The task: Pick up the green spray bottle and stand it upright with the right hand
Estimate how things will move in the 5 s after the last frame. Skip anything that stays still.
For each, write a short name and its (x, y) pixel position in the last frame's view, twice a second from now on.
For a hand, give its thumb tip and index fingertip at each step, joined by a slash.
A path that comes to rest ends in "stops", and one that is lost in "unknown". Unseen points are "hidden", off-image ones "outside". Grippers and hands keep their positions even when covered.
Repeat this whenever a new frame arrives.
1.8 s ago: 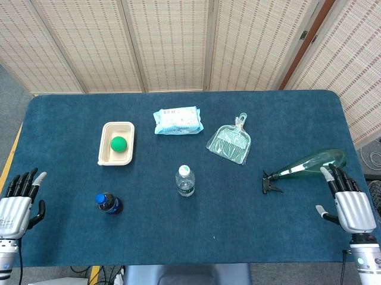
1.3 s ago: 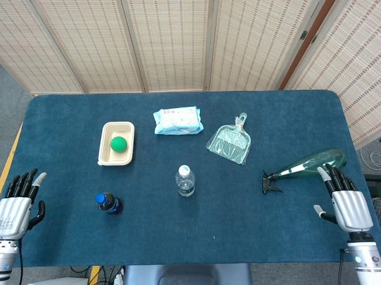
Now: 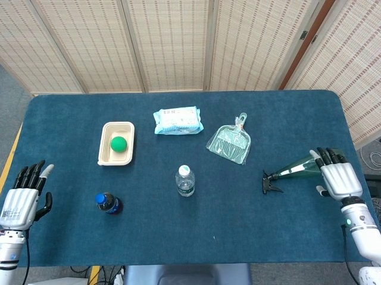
green spray bottle: (311, 167) (311, 167) (311, 167) (311, 167) (311, 167) (311, 167) (313, 171) (315, 175) (317, 177) (320, 178) (321, 179)
left robot hand: (49, 193)/(53, 165) (51, 192)/(55, 165) (52, 195)/(57, 168) (49, 197)/(53, 169) (46, 199)/(49, 171) (43, 200)/(45, 172) stops
right robot hand: (317, 187)/(311, 151) (313, 186)/(303, 152) (304, 182)/(292, 150) (297, 182)/(285, 151) (292, 183)/(280, 154) (290, 182)/(278, 155) (290, 181)/(281, 158) (289, 180)/(282, 160) (291, 181)/(285, 162) (297, 182)/(291, 162) (297, 182)/(293, 163)

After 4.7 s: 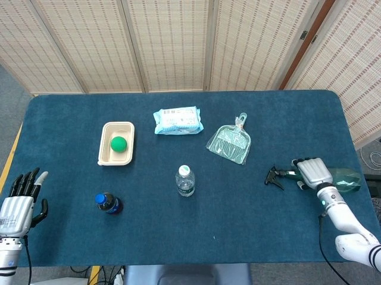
green spray bottle: (321, 179) (320, 179) (318, 179) (316, 174) (317, 175) (317, 180) (311, 179) (307, 179) (305, 182) (302, 185) (298, 187)
left robot hand: (45, 199)/(48, 172) (42, 200)/(45, 173) (39, 201)/(41, 173) (44, 196)/(48, 169) (52, 194)/(57, 168) (58, 196)/(64, 170) (56, 198)/(62, 172) (55, 199)/(61, 173) (55, 200)/(61, 175) (55, 201)/(61, 176) (53, 203)/(59, 177)
right robot hand: (298, 182)/(293, 162) (297, 182)/(292, 163) (295, 182)/(290, 163) (292, 177)/(289, 158) (296, 177)/(295, 158) (310, 184)/(313, 163) (310, 186)/(313, 163) (310, 187)/(315, 165) (311, 189)/(316, 168) (309, 190)/(313, 170) (306, 191)/(309, 172)

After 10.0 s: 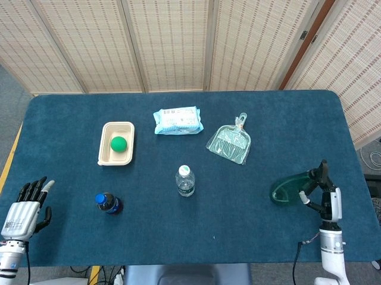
left robot hand: (48, 207)/(54, 181) (49, 207)/(55, 181) (49, 207)/(55, 181) (51, 207)/(56, 181) (52, 207)/(57, 181) (53, 207)/(59, 180) (53, 205)/(59, 179) (54, 203)/(60, 176) (55, 202)/(60, 176) (57, 202)/(62, 176) (59, 202)/(64, 176)
right robot hand: (301, 192)/(308, 172) (301, 194)/(307, 172) (301, 195)/(308, 172) (302, 197)/(311, 174) (306, 199)/(315, 175) (311, 202)/(319, 176) (315, 204)/(324, 177) (324, 207)/(333, 180) (328, 208)/(334, 179) (331, 210)/(337, 180) (334, 211)/(340, 180)

